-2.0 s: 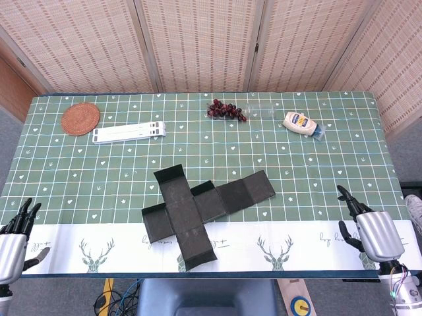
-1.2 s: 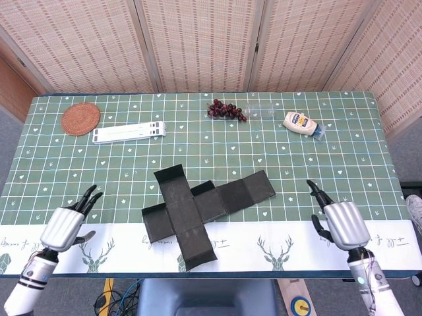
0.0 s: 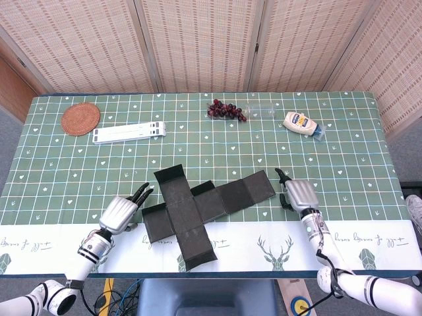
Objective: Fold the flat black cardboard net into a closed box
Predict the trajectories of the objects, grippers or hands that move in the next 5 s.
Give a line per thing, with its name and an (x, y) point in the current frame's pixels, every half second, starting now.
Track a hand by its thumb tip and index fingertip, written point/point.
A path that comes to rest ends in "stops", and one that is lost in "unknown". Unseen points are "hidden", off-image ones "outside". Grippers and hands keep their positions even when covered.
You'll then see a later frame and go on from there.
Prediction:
black cardboard box net: (199, 211) (198, 212) (192, 214) (187, 215) (184, 217) (180, 219) (179, 219) (180, 216) (184, 215) stops
left hand: (138, 224)/(153, 189) (141, 224)/(157, 190) (144, 225)/(160, 188) (148, 224)/(163, 186) (152, 222)/(167, 183) (157, 222)/(171, 181) (156, 220)/(169, 180) (146, 217)/(156, 176) (131, 213)/(135, 169) (113, 208)/(110, 163) (102, 211)/(97, 165)
right hand: (282, 194)/(276, 169) (270, 197)/(264, 174) (254, 204)/(246, 178) (238, 211)/(231, 185) (225, 216)/(216, 191) (216, 223)/(204, 196) (217, 224)/(205, 198) (230, 221)/(221, 189) (242, 223)/(235, 180) (250, 221)/(241, 176) (240, 216)/(218, 178)

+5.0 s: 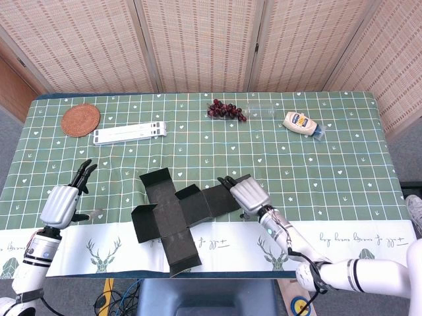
left hand: (102, 211)/(97, 165) (98, 213)/(93, 167) (96, 213)/(91, 168) (98, 213)/(90, 169) (92, 213)/(86, 168) (91, 218)/(98, 178) (118, 221)/(128, 183) (137, 225)/(146, 186) (152, 231)/(156, 186) (160, 237)/(163, 190) (164, 241)/(168, 195)
right hand: (240, 216)/(218, 178) (221, 212)/(203, 186) (219, 211)/(204, 186) (217, 210)/(204, 187) (215, 210)/(202, 188) (218, 209)/(204, 186) (219, 209)/(204, 186) (216, 210)/(201, 187) (208, 212)/(193, 190) (203, 214)/(189, 193) (199, 217)/(185, 197)

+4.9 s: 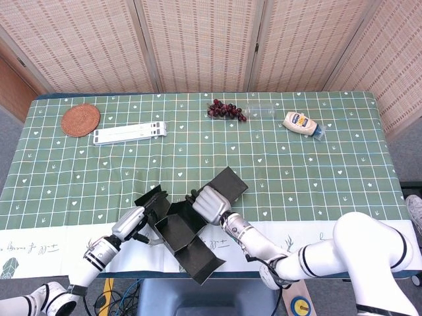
black cardboard box net: (191, 220) (191, 221) (188, 221) (185, 222) (182, 223) (179, 222) (180, 222) (181, 220) (175, 215) (162, 203) (147, 188)
left hand: (164, 240)/(167, 194) (166, 244)/(170, 197) (166, 249)/(172, 201) (166, 252)/(171, 204) (166, 254)/(169, 207) (166, 255)/(165, 213) (166, 254)/(166, 213) (166, 253)/(165, 213) (163, 246)/(160, 208) (150, 233)/(143, 197) (132, 216)/(125, 184)
right hand: (200, 217)/(186, 197) (194, 219)/(179, 200) (189, 222)/(173, 203) (185, 225)/(170, 208) (182, 227)/(166, 212) (179, 227)/(162, 212) (179, 227)/(163, 212) (181, 227)/(161, 210) (186, 227)/(162, 204) (207, 226)/(182, 193) (233, 221)/(213, 182)

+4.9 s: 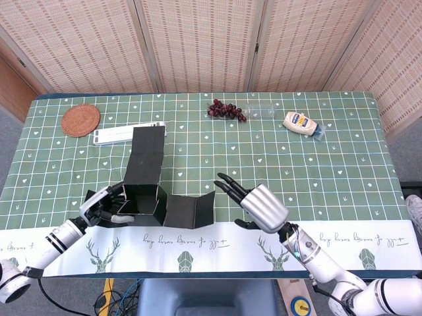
black cardboard box net: (148, 190) (143, 180) (143, 180) (144, 187) (146, 194) (154, 202) (161, 207) (164, 210) stops
left hand: (134, 219)/(127, 186) (125, 208)/(118, 177) (124, 209)/(118, 176) (128, 218)/(124, 183) (133, 227)/(130, 189) (144, 235)/(143, 197) (153, 241)/(153, 203) (156, 243)/(156, 206) stops
right hand: (235, 221)/(214, 182) (224, 221)/(210, 182) (198, 218)/(187, 188) (187, 220)/(171, 193) (177, 223)/(159, 200) (173, 228)/(158, 212) (172, 233)/(158, 219) (175, 236)/(165, 226) (175, 237)/(166, 229) (173, 238)/(164, 232) (173, 239)/(165, 233)

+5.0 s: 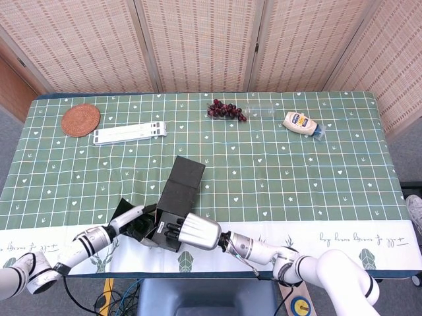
left hand: (158, 246)/(158, 207) (159, 246)/(158, 207) (160, 247)/(159, 207) (158, 246)/(158, 207) (160, 245)/(160, 204) (154, 239)/(158, 195) (146, 232)/(152, 185) (136, 230)/(138, 180) (130, 231)/(131, 180) (125, 232)/(126, 180) (123, 233)/(123, 180)
right hand: (173, 239)/(165, 233) (174, 240)/(166, 234) (173, 242)/(166, 237) (172, 242)/(166, 238) (178, 242)/(167, 236) (199, 236)/(180, 223) (218, 230)/(192, 211) (215, 223)/(192, 205) (209, 227)/(187, 198) (203, 232)/(186, 194) (194, 236)/(184, 194)

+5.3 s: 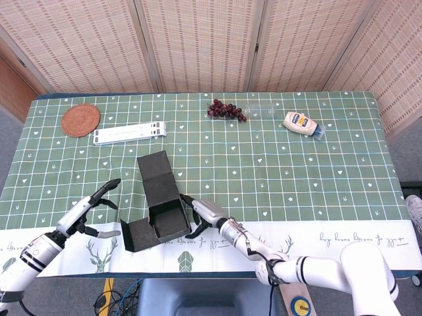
black cardboard box net: (158, 208) (157, 200) (173, 182) (182, 175) (179, 176) (178, 181) (175, 184) (175, 186) (175, 189) (180, 186) (180, 189)
left hand: (121, 232)/(121, 180) (109, 223)/(105, 176) (92, 214)/(82, 173) (96, 213)/(83, 167) (116, 216)/(102, 159) (126, 217)/(114, 158) (129, 214)/(115, 157) (139, 213)/(126, 159) (148, 217)/(150, 169) (159, 219)/(164, 180) (160, 221)/(169, 192)
right hand: (186, 237)/(179, 196) (180, 228)/(181, 190) (193, 216)/(205, 180) (201, 214)/(218, 177) (199, 218)/(217, 180) (194, 226)/(211, 186) (188, 229)/(203, 189) (185, 230)/(198, 190) (187, 229)/(197, 191) stops

